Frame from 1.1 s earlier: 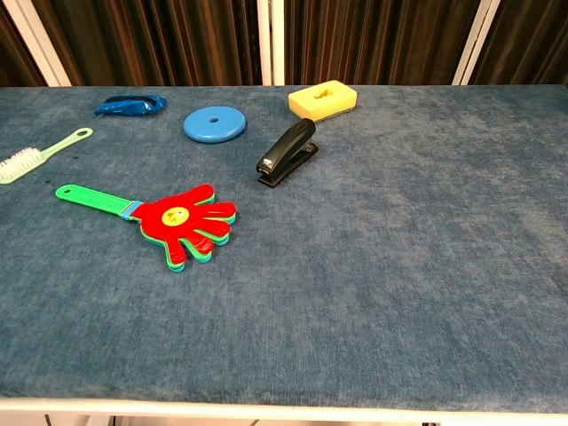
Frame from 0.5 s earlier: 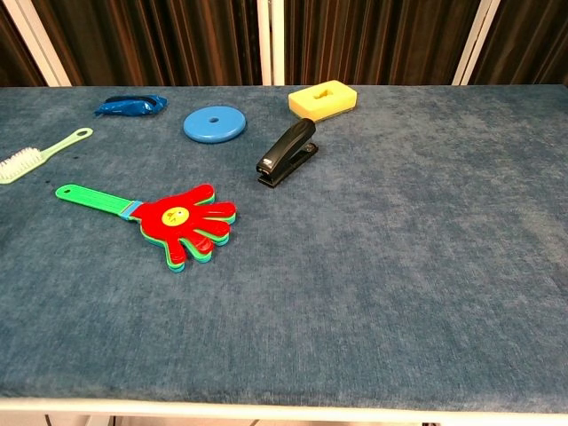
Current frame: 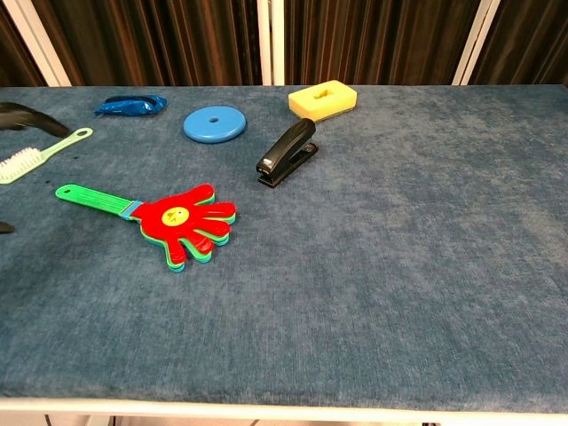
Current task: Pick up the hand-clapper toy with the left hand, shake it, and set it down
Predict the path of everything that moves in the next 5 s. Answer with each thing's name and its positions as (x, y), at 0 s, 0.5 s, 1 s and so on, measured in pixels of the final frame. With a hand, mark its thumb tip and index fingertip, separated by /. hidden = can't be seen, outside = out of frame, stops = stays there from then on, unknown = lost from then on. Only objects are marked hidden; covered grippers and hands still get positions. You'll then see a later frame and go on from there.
red hand-clapper toy with green handle: (167, 220) (167, 220) (167, 220) (165, 222) (159, 215) (154, 185) (148, 139) (126, 108) (98, 100) (99, 114) (107, 153)
left robot hand: (14, 229)/(69, 134) (86, 233)/(141, 164) (103, 230)/(148, 184) (113, 232)/(144, 201) (116, 224)/(133, 200) (111, 199)/(122, 172) (103, 157)/(110, 126) (87, 137)/(96, 97) (79, 135)/(70, 90) (79, 145)/(59, 111) (68, 166)/(62, 146)

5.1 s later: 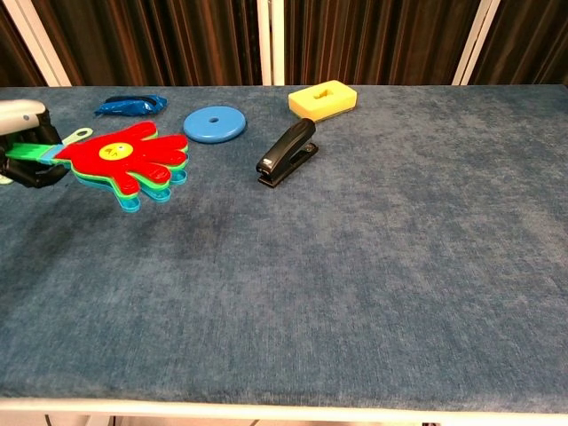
red hand-clapper toy with green handle: (108, 161) (101, 125) hidden (92, 148) (98, 78) hidden (101, 155) (111, 89) (23, 18) (120, 80) (142, 175)
left robot hand: (66, 170)/(62, 153) (67, 146)/(55, 130) (41, 67)/(27, 67) (44, 149)/(49, 130) (67, 118)/(55, 105) (48, 64)/(32, 67) (55, 154)/(64, 133) (77, 122)/(66, 105) (69, 51)/(52, 48) (88, 119)/(78, 104) (92, 175)/(96, 156)

